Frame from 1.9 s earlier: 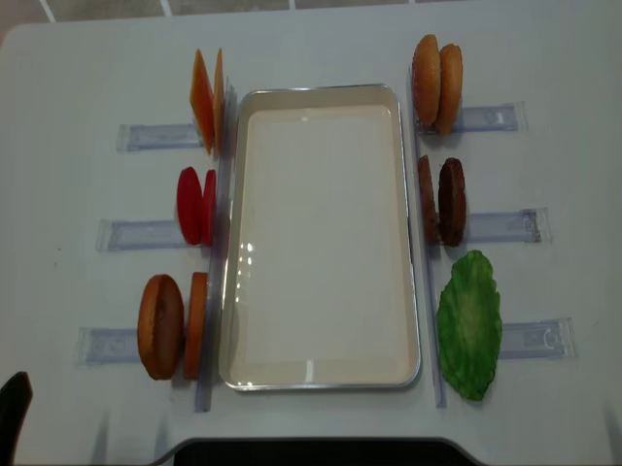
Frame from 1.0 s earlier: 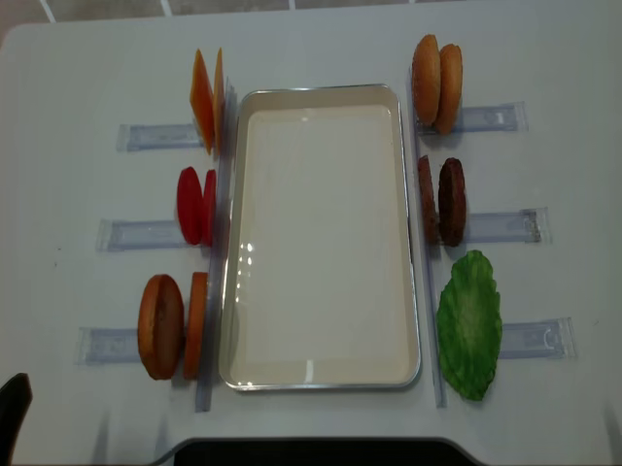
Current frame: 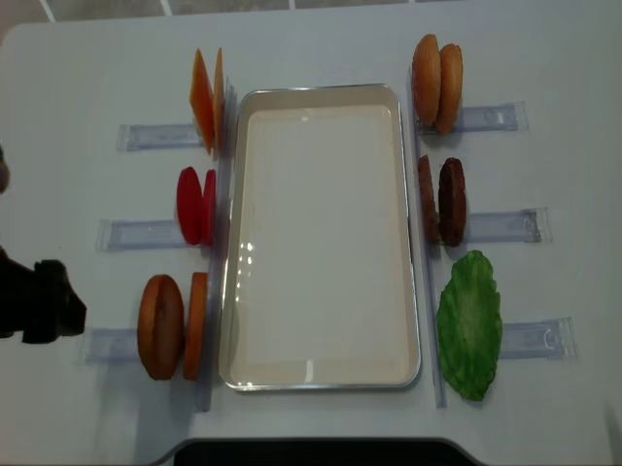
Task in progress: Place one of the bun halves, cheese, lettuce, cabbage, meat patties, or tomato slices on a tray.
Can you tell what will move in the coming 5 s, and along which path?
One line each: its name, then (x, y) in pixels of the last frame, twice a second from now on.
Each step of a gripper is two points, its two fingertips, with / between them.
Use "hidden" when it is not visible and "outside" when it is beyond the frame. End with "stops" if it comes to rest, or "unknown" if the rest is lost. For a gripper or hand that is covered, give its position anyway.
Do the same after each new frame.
black robot gripper: (82, 324)/(8, 330) (89, 303)/(19, 307) (116, 297)/(48, 298) (166, 310)/(96, 311) (203, 313)/(136, 317) (217, 315)/(152, 318) (226, 321)/(164, 322) (225, 328)/(166, 325) (214, 329)/(167, 324) (200, 325)/(176, 323) (193, 324)/(173, 319)

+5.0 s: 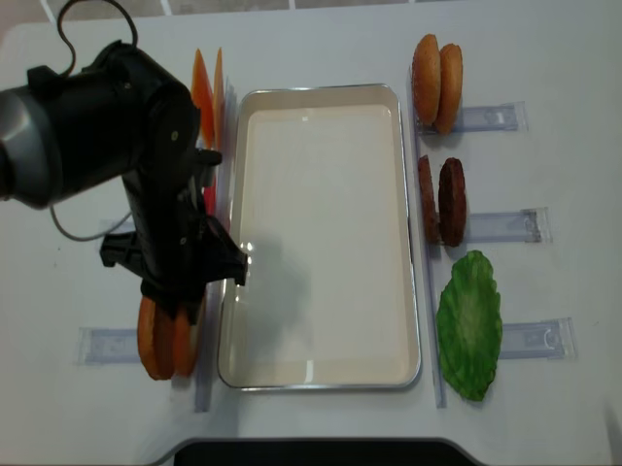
bun half with pale cut face: (186, 323) (192, 321) (204, 313) (204, 311) (242, 299) (288, 283) (318, 279) (333, 284) (334, 291) (327, 294) (322, 297)
black robot gripper: (193, 324)/(173, 319) (202, 323)/(181, 318) (204, 310)/(182, 308) (202, 309)/(180, 306) (238, 297)/(216, 297) (282, 282)/(262, 286) (310, 278)/(290, 282) (325, 281)/(304, 286) (326, 288)/(305, 293) (319, 290)/(296, 295) (321, 287)/(284, 298)

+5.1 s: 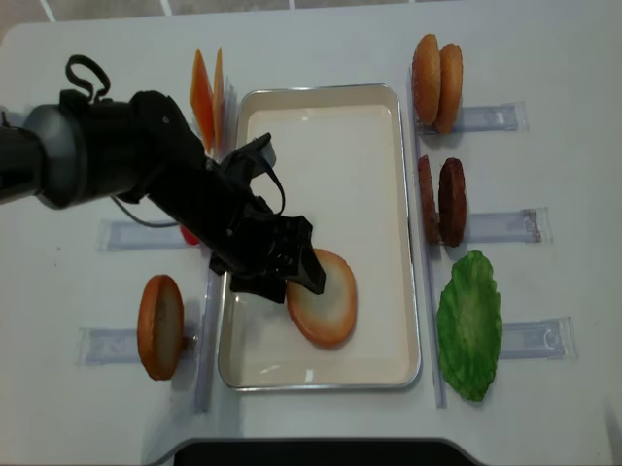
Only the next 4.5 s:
black robot gripper: (322, 286)/(282, 299) (296, 285)/(253, 292) (214, 265)/(161, 254) (126, 227)/(72, 223) (70, 207)/(12, 210) (36, 330)/(0, 335) (46, 374)/(0, 379) (31, 376)/(0, 382) stops

